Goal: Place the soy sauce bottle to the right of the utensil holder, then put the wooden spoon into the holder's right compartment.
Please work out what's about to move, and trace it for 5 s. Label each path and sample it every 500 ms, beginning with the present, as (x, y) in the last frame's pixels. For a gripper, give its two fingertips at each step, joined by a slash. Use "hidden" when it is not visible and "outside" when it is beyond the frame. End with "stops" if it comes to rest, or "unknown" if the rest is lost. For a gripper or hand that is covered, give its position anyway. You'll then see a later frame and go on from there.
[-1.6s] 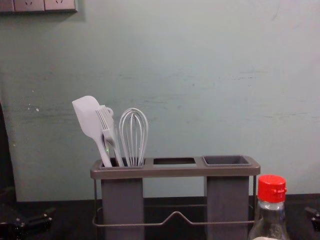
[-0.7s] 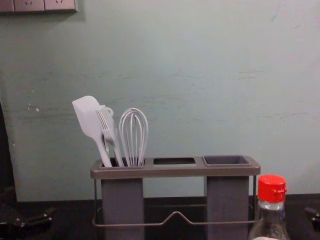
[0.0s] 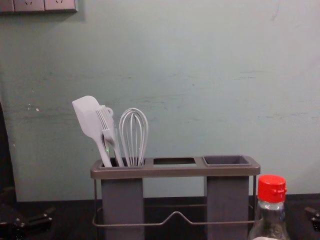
soy sauce bottle with red cap: (270, 212) (270, 212) (270, 212) (270, 212) (270, 212) (270, 212) (270, 212) (270, 212) (271, 212) (282, 207) (296, 202)
right gripper: (307, 211)/(319, 193) (307, 211)/(319, 193) (307, 211)/(319, 193) outside outside outside (257, 188)/(296, 171) (239, 191)/(277, 174) (243, 195)/(275, 180) (258, 184)/(286, 174) (275, 174)/(301, 165)

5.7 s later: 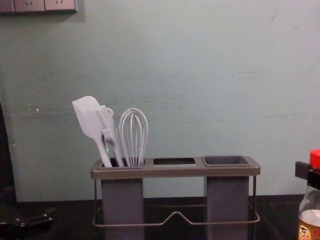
soy sauce bottle with red cap: (314, 201) (301, 200) (288, 199) (280, 199) stops
right gripper: (298, 170)/(319, 162) (284, 166)/(306, 159) (270, 162)/(292, 157) (256, 160)/(282, 154) (242, 161)/(279, 151) (229, 161)/(277, 147) (216, 197)/(263, 178) (199, 233)/(244, 229) (173, 239)/(218, 239) (166, 239)/(209, 239) (167, 239)/(205, 239)

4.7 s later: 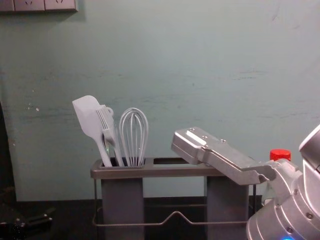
wooden spoon: hidden hidden hidden (212, 233) (226, 214) (226, 214) (223, 179) (216, 96) (211, 58) (209, 90) (212, 115)
right gripper: (165, 239)/(207, 239) (170, 239)/(203, 239) (181, 239)/(209, 239) (193, 234)/(227, 230) (192, 209)/(233, 188) (191, 208)/(232, 187) (187, 167)/(227, 148) (175, 69)/(216, 53) (181, 25)/(219, 20) (180, 55)/(217, 52) (186, 80)/(222, 77)

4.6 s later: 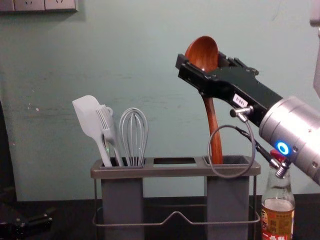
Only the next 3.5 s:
wooden spoon: (208, 96) (214, 119) (219, 143) (216, 149) (213, 155) (210, 161) stops
right gripper: (180, 61)/(217, 58) (187, 85)/(224, 82) (194, 109)/(230, 106) (224, 90)/(260, 86) (255, 72)/(290, 65) (286, 54)/(319, 45) (309, 163)/(319, 150) (307, 174)/(319, 160)

